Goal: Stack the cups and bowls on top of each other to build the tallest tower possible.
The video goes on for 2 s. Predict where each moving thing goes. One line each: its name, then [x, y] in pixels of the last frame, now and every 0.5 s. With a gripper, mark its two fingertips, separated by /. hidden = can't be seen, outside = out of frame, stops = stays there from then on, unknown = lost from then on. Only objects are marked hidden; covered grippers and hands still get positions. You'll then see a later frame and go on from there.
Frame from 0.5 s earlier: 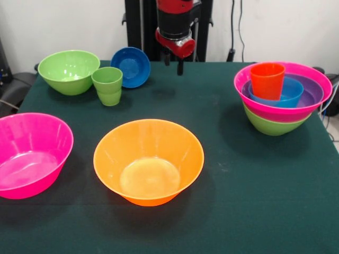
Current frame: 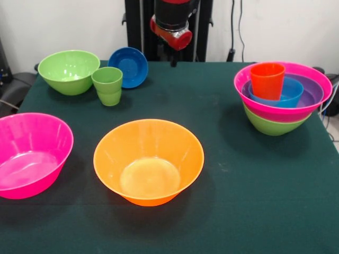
gripper: [172, 66]/[163, 58] [155, 67]/[145, 57] [131, 72]/[123, 62] [123, 70]/[115, 59] [130, 53]/[122, 41]

